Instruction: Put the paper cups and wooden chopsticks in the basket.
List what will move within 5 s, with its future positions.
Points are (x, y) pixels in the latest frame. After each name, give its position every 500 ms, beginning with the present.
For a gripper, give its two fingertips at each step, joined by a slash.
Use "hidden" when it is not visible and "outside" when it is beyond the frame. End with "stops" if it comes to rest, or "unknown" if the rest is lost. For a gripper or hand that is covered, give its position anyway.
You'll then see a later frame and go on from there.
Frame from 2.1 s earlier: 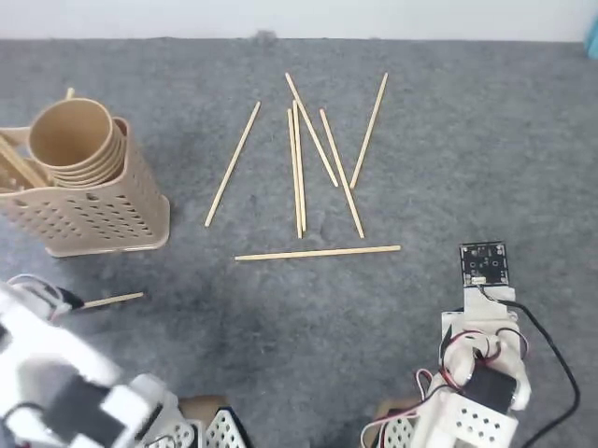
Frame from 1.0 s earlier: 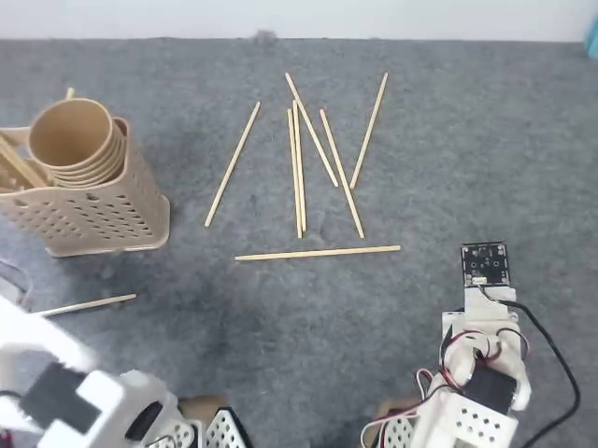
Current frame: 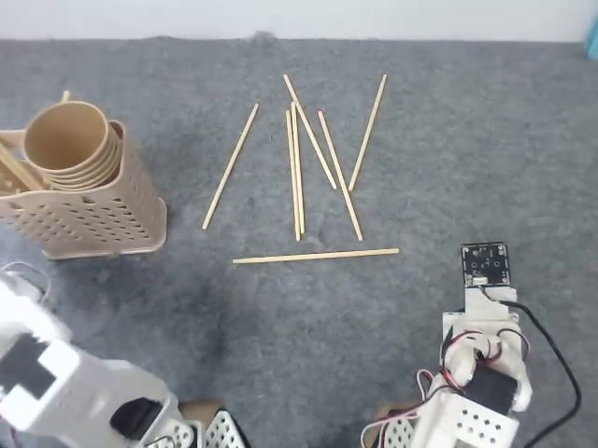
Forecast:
wooden chopstick: hidden hidden hidden hidden (17, 161) (20, 157) (26, 152) stops
left gripper: (7, 332)/(13, 326) outside outside outside (2, 163)/(8, 159) (33, 185)/(50, 181) (85, 222)/(121, 218) (157, 245)/(196, 248) (258, 248)/(278, 265) (278, 237)/(291, 252) (276, 222)/(286, 232)

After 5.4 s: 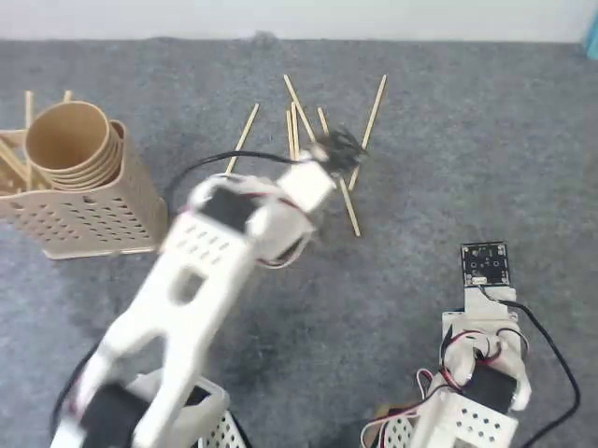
wooden chopstick: hidden (126, 151) (12, 154) (13, 158) (17, 164) hidden (16, 166) stops
wooden chopstick: (231, 166) (231, 166) (231, 166) (231, 166) (231, 166) (231, 166) (231, 166) (231, 166) (230, 167) (217, 156) (193, 103)
left gripper: (276, 211)/(282, 216) (117, 155)/(123, 155) (0, 149)/(3, 145) (0, 151)/(2, 144) (0, 149)/(0, 136) (97, 140)/(136, 134) (198, 146)/(235, 146) (221, 163)/(250, 167) (226, 164)/(235, 167) (213, 155)/(221, 157) (186, 118)/(194, 120)

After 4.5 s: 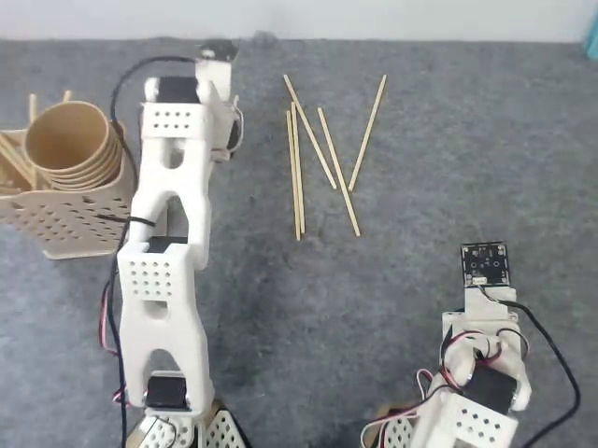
wooden chopstick: (217, 156) (193, 103) (177, 99) hidden (11, 154) (14, 159) stops
left gripper: (213, 155)/(221, 157) (186, 118)/(194, 120) (101, 106)/(107, 106) (0, 109)/(4, 104) (0, 143)/(7, 139) (0, 176)/(2, 162) (39, 216)/(55, 202) (113, 242)/(153, 233) (154, 259)/(190, 255) (169, 265)/(204, 263) (164, 261)/(199, 257)
right gripper: (458, 315)/(467, 315) (458, 315)/(467, 315) (458, 315)/(467, 315) (458, 315)/(467, 315) (458, 315)/(467, 315) (458, 315)/(467, 315) (458, 315)/(467, 315) (455, 309)/(464, 308) (448, 292)/(457, 289) (420, 250)/(437, 244) (360, 191)/(391, 185)

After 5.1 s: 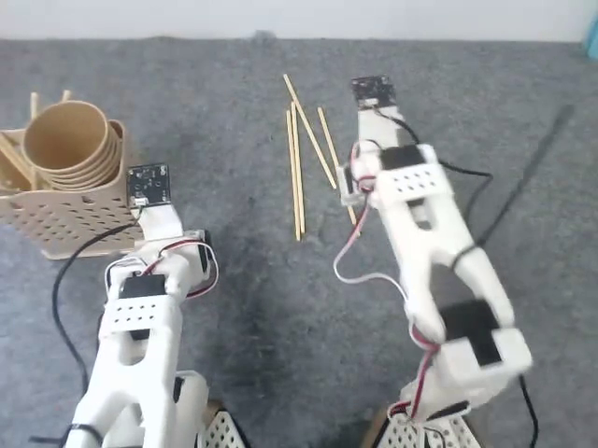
wooden chopstick: (368, 133) (360, 131) (352, 149) (353, 172) (334, 148) (295, 95) (218, 79) (142, 67) hidden hidden (17, 141)
wooden chopstick: (339, 172) (344, 172) (358, 195) (364, 224) (355, 215) (340, 175) hidden hidden hidden hidden hidden
right gripper: (348, 179)/(381, 174) (342, 167)/(366, 163) (352, 183)/(362, 182) (357, 210)/(366, 208) (348, 208)/(357, 204) (313, 154)/(323, 148) (219, 93)/(230, 86) (98, 83)/(107, 74) (16, 123)/(18, 114) (0, 133)/(9, 123) (0, 127)/(18, 110)

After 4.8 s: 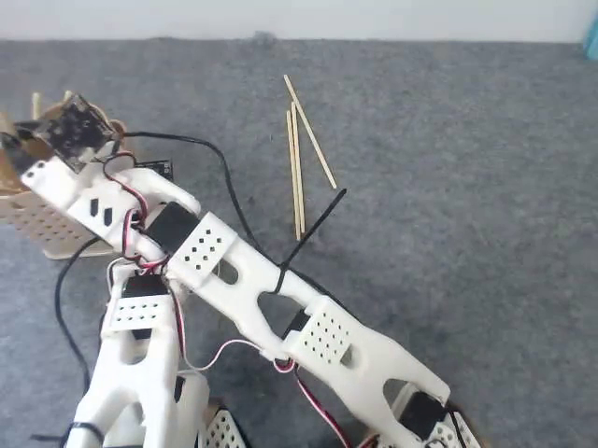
wooden chopstick: (19, 145) (15, 135) (29, 163) (39, 184) (39, 184) (39, 184) (39, 184) (39, 184) hidden hidden hidden
right gripper: (0, 135)/(15, 124) (0, 115)/(24, 89) (7, 97)/(45, 68) (64, 147)/(105, 117) (105, 187)/(140, 161) (80, 162)/(94, 152) (47, 120)/(63, 113) (22, 95)/(35, 86) (8, 97)/(13, 78) (2, 99)/(8, 73) (6, 100)/(28, 74)

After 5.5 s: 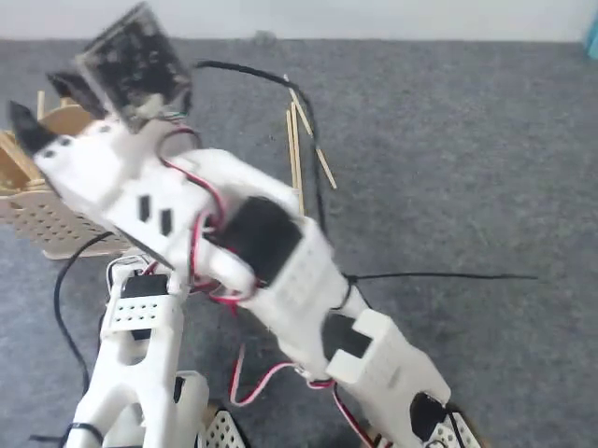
right gripper: (10, 102)/(48, 75) (197, 93)/(227, 80) (265, 179)/(299, 168) (291, 178)/(322, 174) (291, 181)/(321, 179) (285, 185)/(314, 182) (287, 186)/(309, 183) (291, 186)/(306, 184) stops

